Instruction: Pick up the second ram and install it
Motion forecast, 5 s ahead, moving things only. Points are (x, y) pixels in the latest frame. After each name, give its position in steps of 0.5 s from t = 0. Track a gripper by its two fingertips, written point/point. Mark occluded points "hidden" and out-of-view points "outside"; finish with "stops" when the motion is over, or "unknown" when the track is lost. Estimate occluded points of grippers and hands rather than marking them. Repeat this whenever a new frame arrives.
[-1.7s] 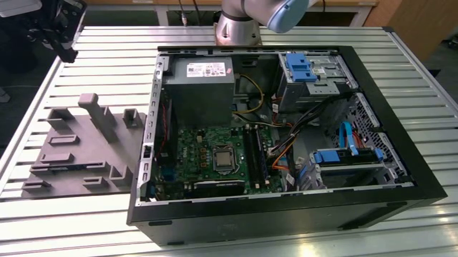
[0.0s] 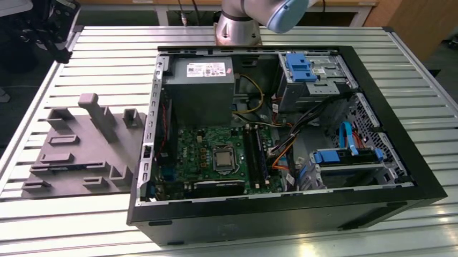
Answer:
gripper: (65, 63)/(65, 63) (64, 64)/(64, 64) (63, 64)/(62, 64) (62, 65)/(61, 65) (61, 65)/(60, 65) (59, 65)/(59, 65) (58, 65)/(58, 65) (57, 66)/(56, 66) (56, 66)/(55, 66) stops

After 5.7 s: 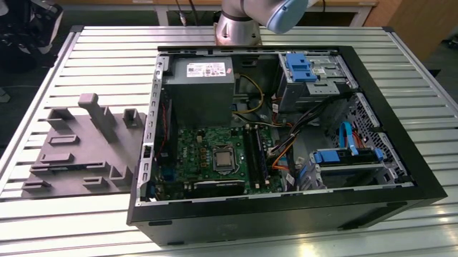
gripper: (50, 67)/(50, 67) (49, 67)/(49, 67) (47, 68)/(47, 68) (46, 68)/(46, 68) (45, 69)/(44, 69) (43, 69)/(43, 69) (42, 70)/(41, 70) (40, 70)/(40, 70) (38, 71)/(38, 71) stops

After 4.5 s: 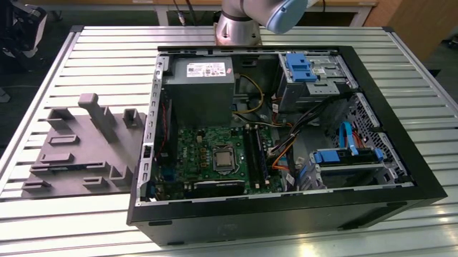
gripper: (37, 71)/(36, 71) (35, 72)/(35, 71) (34, 72)/(33, 72) (32, 72)/(32, 72) (31, 73)/(31, 73) (30, 73)/(29, 73) (28, 73)/(28, 73) (27, 74)/(26, 74) (25, 74)/(25, 74) stops

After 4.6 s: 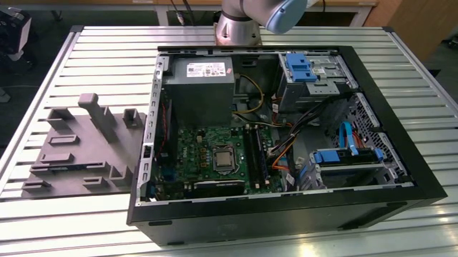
gripper: (24, 74)/(23, 74) (22, 75)/(22, 75) (21, 75)/(20, 75) (20, 76)/(19, 76) (20, 78)/(19, 78) (20, 80)/(20, 80) (20, 81)/(20, 81) (21, 83)/(20, 83) (21, 84)/(21, 84) stops

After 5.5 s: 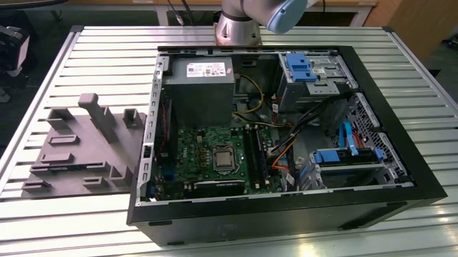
gripper: (23, 89)/(22, 89) (23, 91)/(23, 91) (24, 92)/(23, 92) (24, 94)/(24, 94) (24, 95)/(24, 95) (25, 96)/(24, 96) (25, 97)/(25, 97) (25, 98)/(25, 98) stops

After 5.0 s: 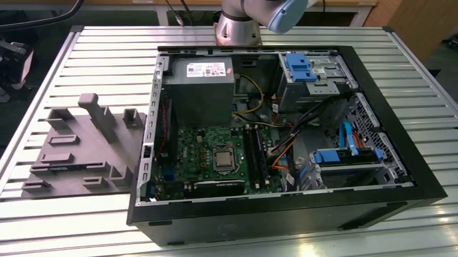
gripper: (26, 101)/(26, 101) (26, 102)/(26, 102) (26, 103)/(26, 103) (27, 104)/(26, 104) (27, 105)/(26, 105) (27, 106)/(27, 106) (27, 107)/(27, 107) (28, 108)/(27, 108) (28, 110)/(27, 110) (28, 112)/(28, 112) (29, 114)/(28, 114)

